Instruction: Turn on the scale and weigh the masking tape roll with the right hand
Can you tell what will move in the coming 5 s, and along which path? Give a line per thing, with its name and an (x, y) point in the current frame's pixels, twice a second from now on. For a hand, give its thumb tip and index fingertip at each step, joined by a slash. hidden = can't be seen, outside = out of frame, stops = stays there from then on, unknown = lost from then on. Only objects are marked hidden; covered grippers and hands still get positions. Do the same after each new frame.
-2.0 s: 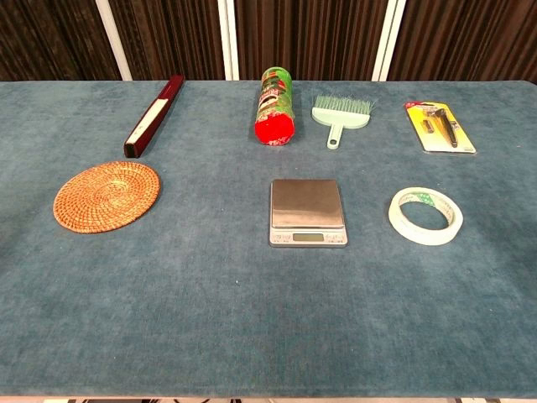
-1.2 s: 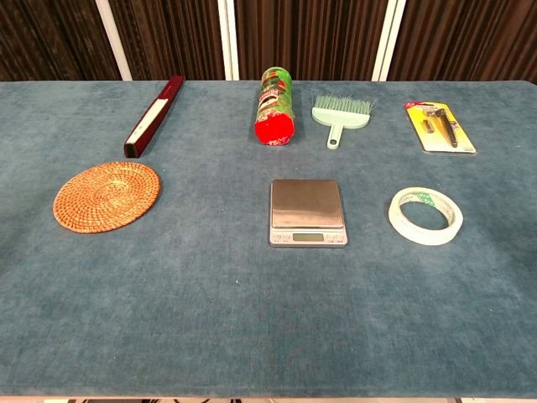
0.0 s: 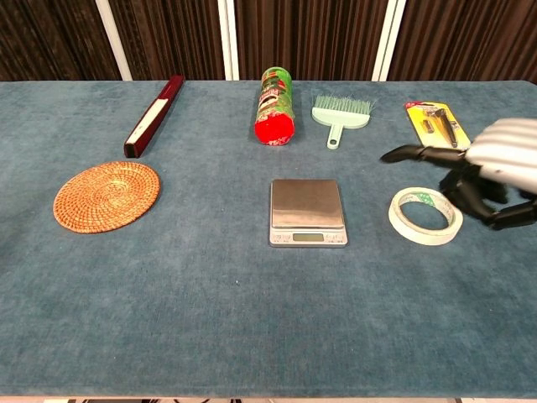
right robot hand: (490, 225)/(381, 160) (434, 274)/(335, 226) (391, 260)/(303, 218) (369, 260)/(285, 221) (360, 266)/(278, 229) (357, 268)/(276, 232) (355, 269)/(276, 233) (354, 270)/(275, 234) stops

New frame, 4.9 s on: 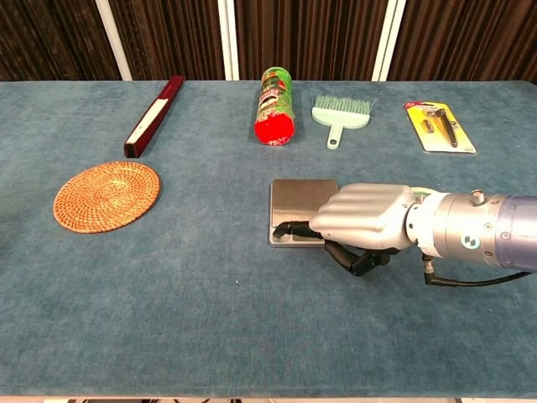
white masking tape roll: (425, 216) (425, 216) (425, 216) (425, 216) (425, 216) (425, 216) (425, 216) (426, 216) (426, 216) (409, 205) (360, 185)
right robot hand: (355, 273)/(274, 237) (354, 273)/(276, 238) (354, 274)/(276, 238) (334, 232)/(274, 192) (363, 217)/(309, 164) (399, 230)/(345, 173) (421, 241)/(365, 186) (435, 243)/(378, 190) (440, 243)/(382, 190) (423, 231)/(373, 186) (374, 211)/(326, 168)

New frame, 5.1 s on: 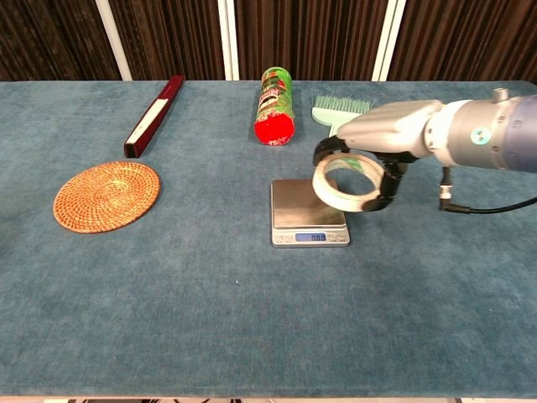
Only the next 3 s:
white masking tape roll: (349, 181) (309, 191) stops
right robot hand: (363, 207)/(315, 164) (323, 216)/(277, 175) (319, 217)/(275, 176) (322, 218)/(276, 176) (333, 202)/(284, 154) (411, 153)/(359, 83) (505, 115)/(453, 19)

